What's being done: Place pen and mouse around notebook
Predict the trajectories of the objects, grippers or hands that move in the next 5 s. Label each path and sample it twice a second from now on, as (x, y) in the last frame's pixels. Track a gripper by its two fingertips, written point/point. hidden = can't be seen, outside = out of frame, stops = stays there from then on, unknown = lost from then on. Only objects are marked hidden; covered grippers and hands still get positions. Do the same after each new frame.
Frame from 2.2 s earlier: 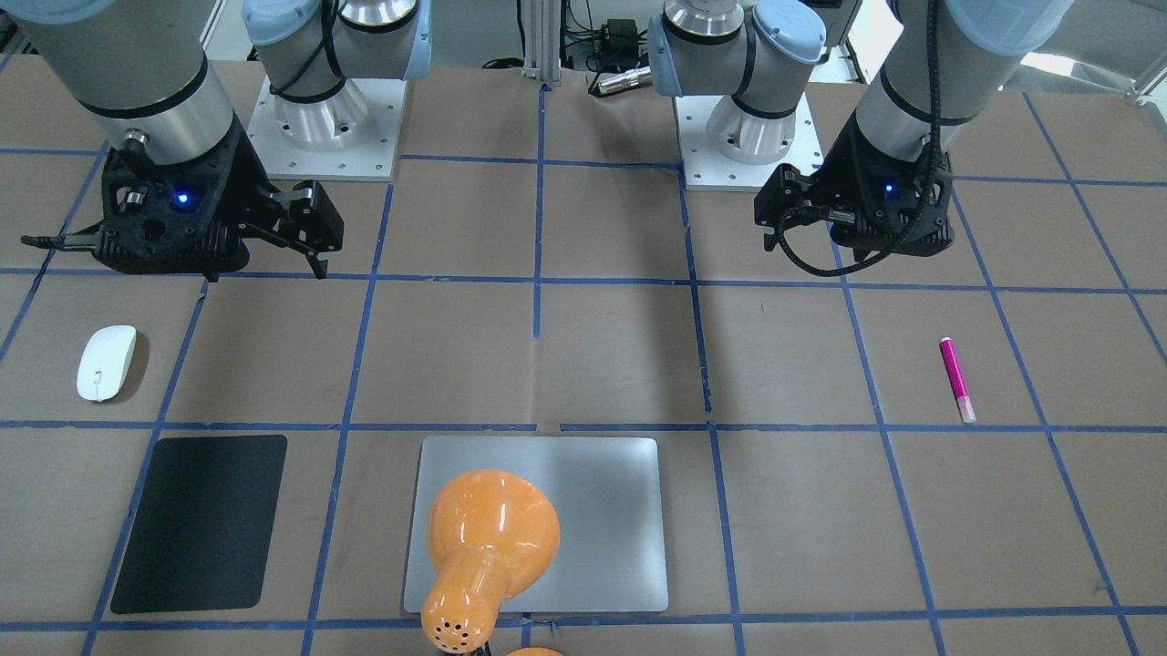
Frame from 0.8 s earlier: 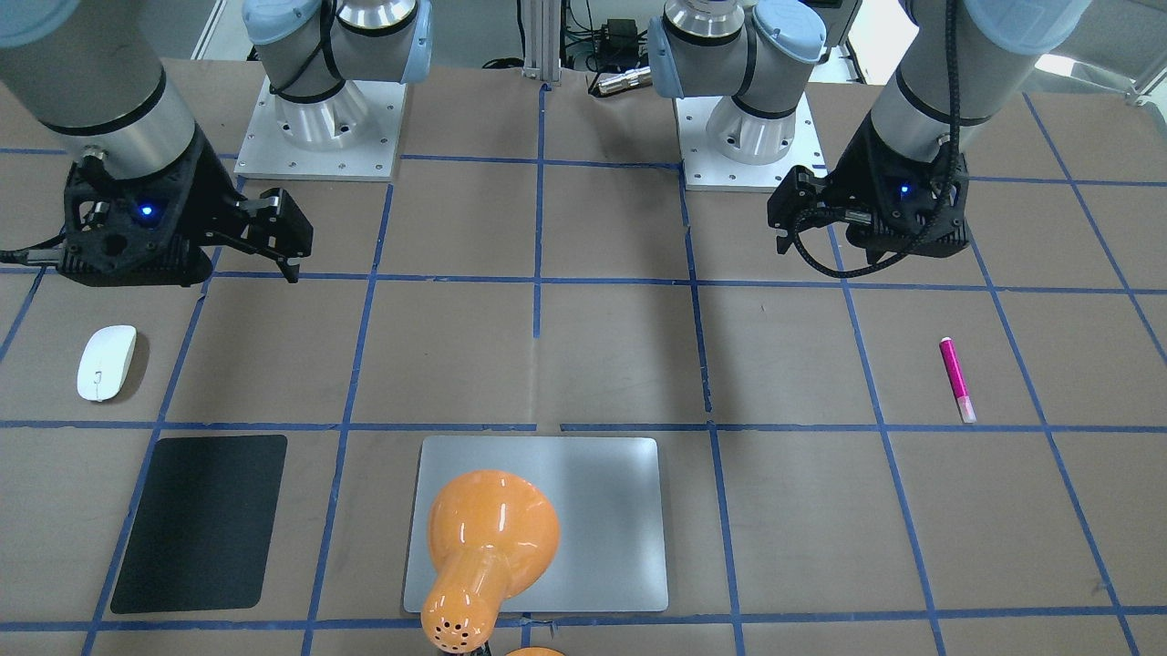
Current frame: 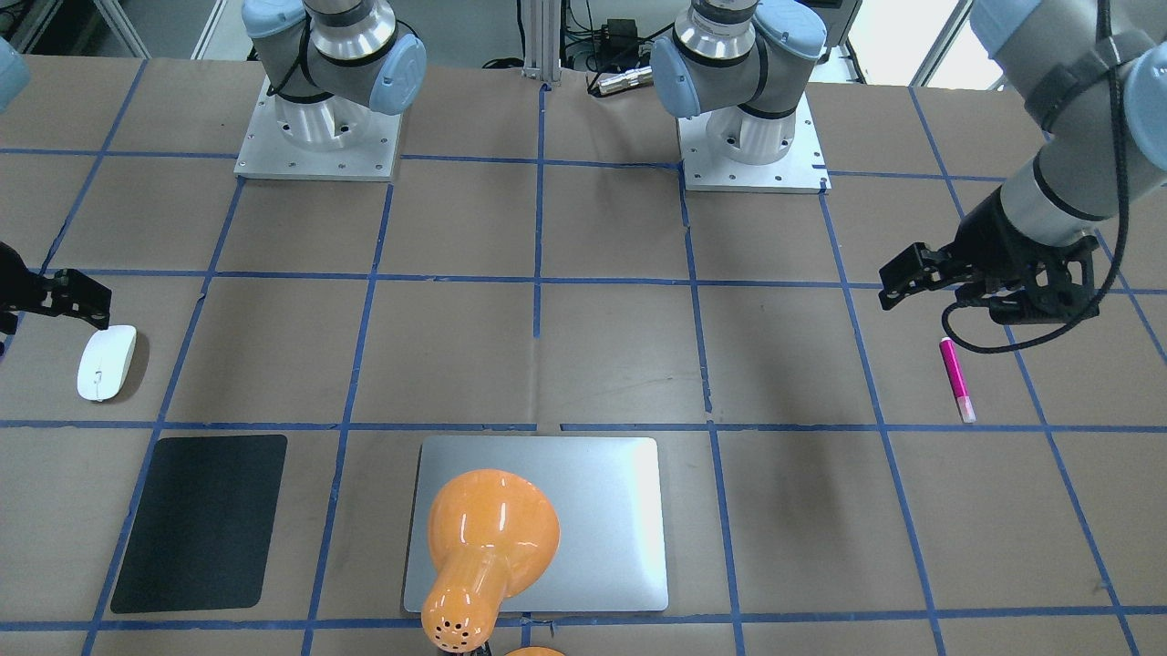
white computer mouse: (106, 363) (106, 363) (106, 363) (106, 363) (99, 374) (86, 399) (73, 424) (120, 467) (187, 515) (201, 523) (204, 523)
pink pen: (957, 379) (957, 379) (957, 379) (957, 379) (957, 379) (957, 379) (957, 379) (959, 380) (962, 381) (975, 384) (938, 395)
robot's left gripper: (954, 302)/(884, 304) (1005, 330)/(943, 329) (1024, 361)/(966, 360) (1022, 389)/(960, 387) (1003, 393)/(942, 388) (990, 389)/(932, 383) (982, 386)/(936, 382) (974, 384)/(937, 382) (964, 384)/(953, 383) (977, 382)/(967, 382) (966, 400)/(957, 403)
robot's right gripper: (107, 324)/(22, 328) (126, 341)/(53, 342) (141, 349)/(75, 350) (141, 353)/(76, 355) (135, 358)/(82, 360) (118, 364)/(73, 366) (91, 396)/(40, 399) (197, 484)/(146, 486) (227, 514)/(178, 516) (235, 511)/(180, 513) (230, 494)/(149, 499)

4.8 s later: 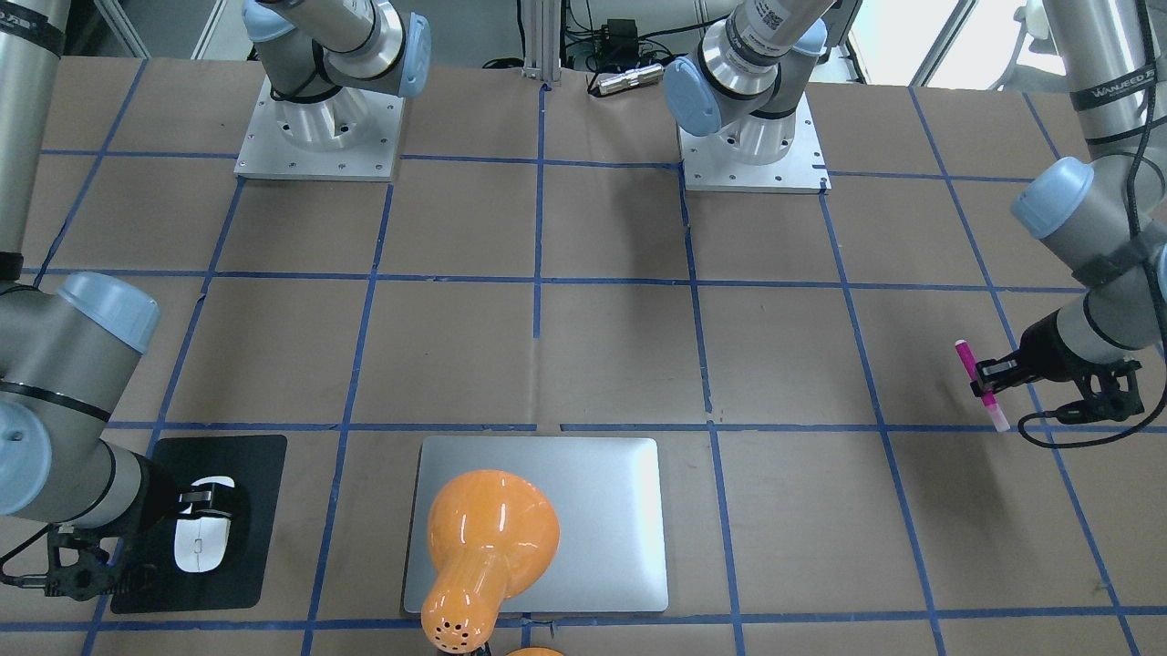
pink pen: (983, 386) (891, 404) (796, 418) (676, 404) (612, 390) (554, 377) (550, 376) stops
robot's left gripper: (983, 389)/(973, 390) (923, 410)/(915, 416) (802, 418)/(796, 427) (683, 403)/(679, 413) (600, 386)/(597, 396) (559, 373)/(556, 383) (552, 371)/(550, 381) (552, 373)/(549, 383) (552, 371)/(550, 383) (566, 356)/(548, 405) (650, 389)/(598, 428)
robot's right gripper: (234, 508)/(159, 512) (248, 440)/(159, 449) (316, 260)/(218, 269) (337, 244)/(240, 253) (324, 253)/(228, 260) (312, 255)/(215, 262) stops

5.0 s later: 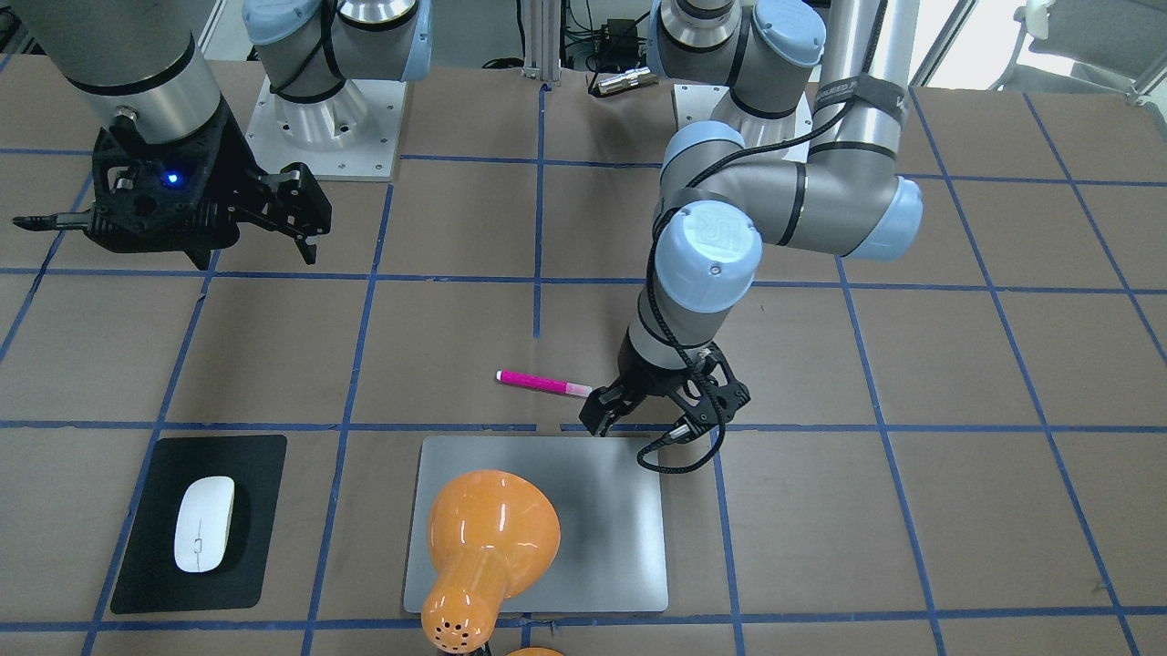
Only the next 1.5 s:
robot's left gripper: (655, 391)/(602, 428) (750, 393)/(683, 413) (856, 350)/(778, 355) (867, 299)/(784, 298)

